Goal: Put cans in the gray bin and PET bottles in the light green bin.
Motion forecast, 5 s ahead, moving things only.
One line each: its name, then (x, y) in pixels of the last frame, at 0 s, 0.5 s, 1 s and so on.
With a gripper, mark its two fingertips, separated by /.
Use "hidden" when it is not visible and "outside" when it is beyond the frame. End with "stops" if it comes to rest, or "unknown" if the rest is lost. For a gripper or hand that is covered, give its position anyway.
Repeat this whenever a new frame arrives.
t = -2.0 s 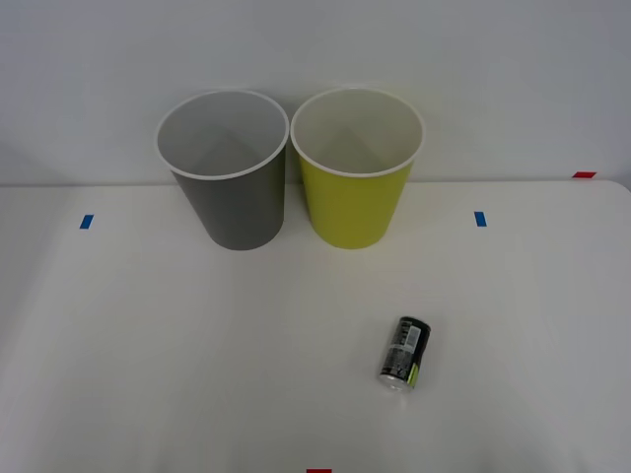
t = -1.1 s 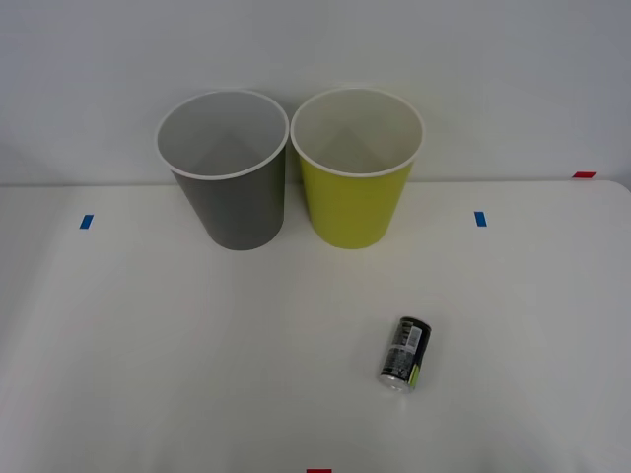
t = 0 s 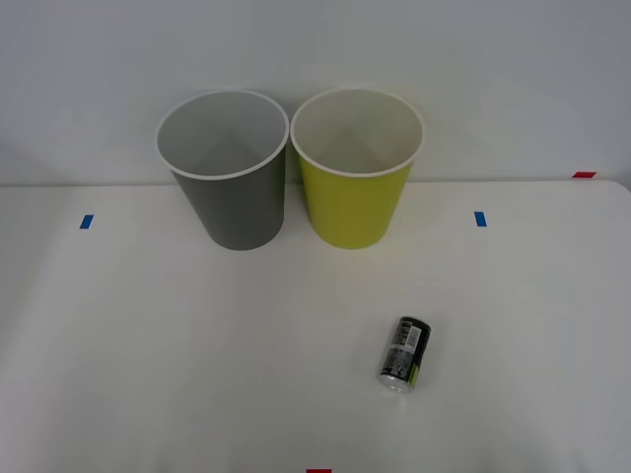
robot's right gripper: outside outside outside outside outside (515, 423)/(601, 424) (510, 389)/(594, 386) (511, 375)/(589, 378) (525, 411)/(605, 435) (503, 374)/(579, 399) (467, 318)/(535, 346)

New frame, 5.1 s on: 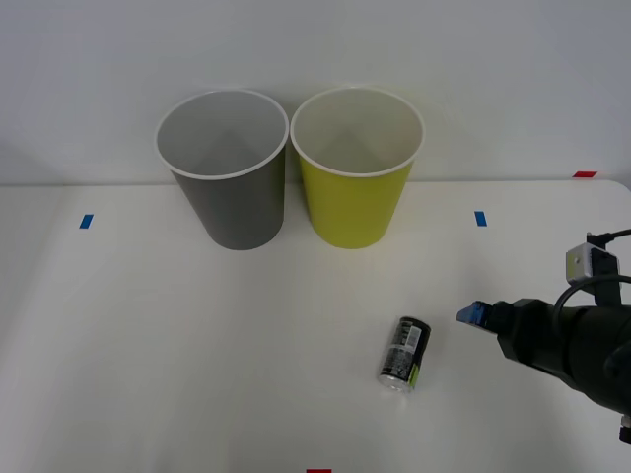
robot's right gripper: (464, 317)/(532, 344) (432, 289)/(501, 305) (424, 298)/(494, 311) (413, 318)/(482, 337) (408, 330)/(475, 351) (392, 334)/(455, 359) (384, 330)/(445, 354) (379, 335)/(438, 360) stops

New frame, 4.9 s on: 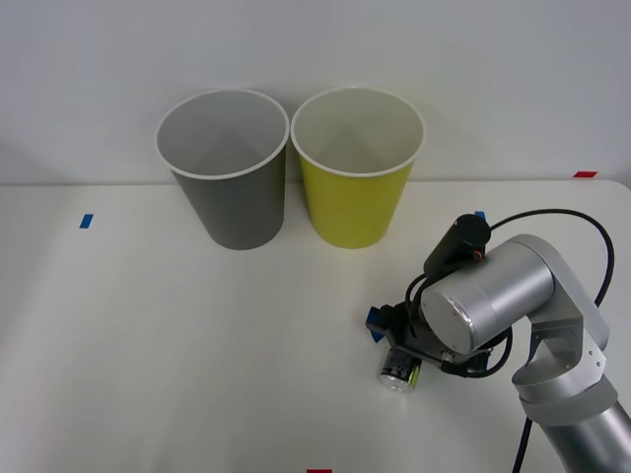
black Pepsi can: (405, 354) (407, 354) (408, 355) (409, 351) (415, 325) (423, 284) (431, 248) (432, 217) (432, 180) (410, 127) (370, 84)
robot's right gripper: (379, 337)/(438, 361) (376, 342)/(436, 365) (396, 349)/(415, 356) (405, 352)/(406, 352) (405, 319)/(406, 319) (415, 279)/(416, 279) (418, 240)/(419, 240) (417, 206)/(418, 206) (416, 167)/(417, 167) (389, 111)/(390, 111) (357, 71)/(358, 71)

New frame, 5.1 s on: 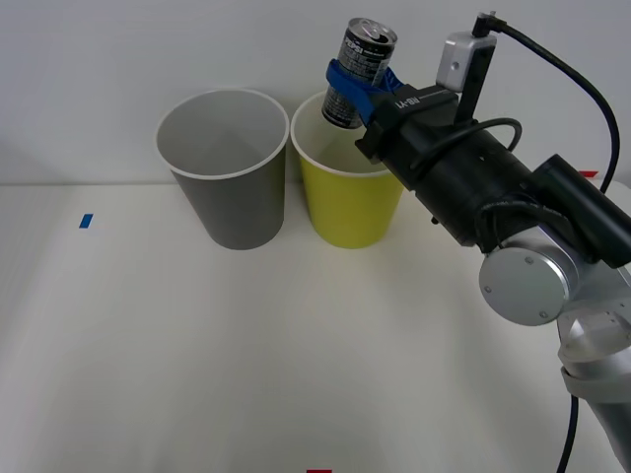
black Pepsi can: (359, 73) (291, 54) (247, 53) (221, 58) (204, 57) hidden hidden hidden hidden hidden hidden
robot's right gripper: (341, 57)/(342, 57) (268, 42)/(269, 42) (225, 38)/(227, 38) (200, 47)/(201, 47) (178, 42)/(179, 42) (175, 41)/(178, 40) (131, 41)/(188, 18) (117, 42)/(189, 9) (127, 23)/outside (185, 19)/outside (285, 62)/(364, 38)

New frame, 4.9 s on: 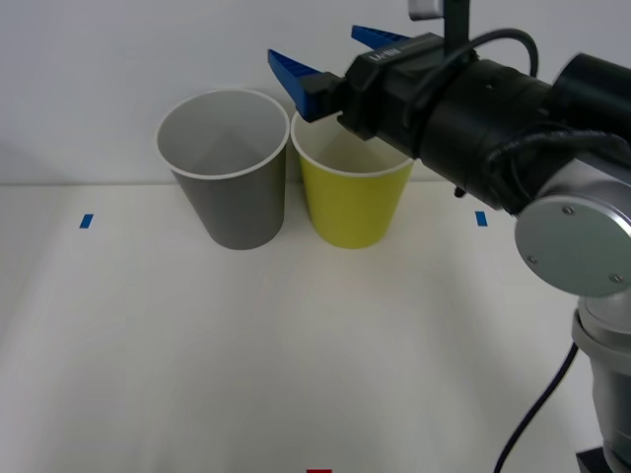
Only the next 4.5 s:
robot's right gripper: (268, 52)/(347, 29) (378, 116)/(461, 94) (428, 163)/(508, 150) (458, 205)/(538, 191) (493, 296)/(566, 289) (506, 367)/(581, 357) (511, 421)/(586, 413) (510, 451)/(584, 443) (509, 462)/(584, 454) (509, 462)/(584, 454)

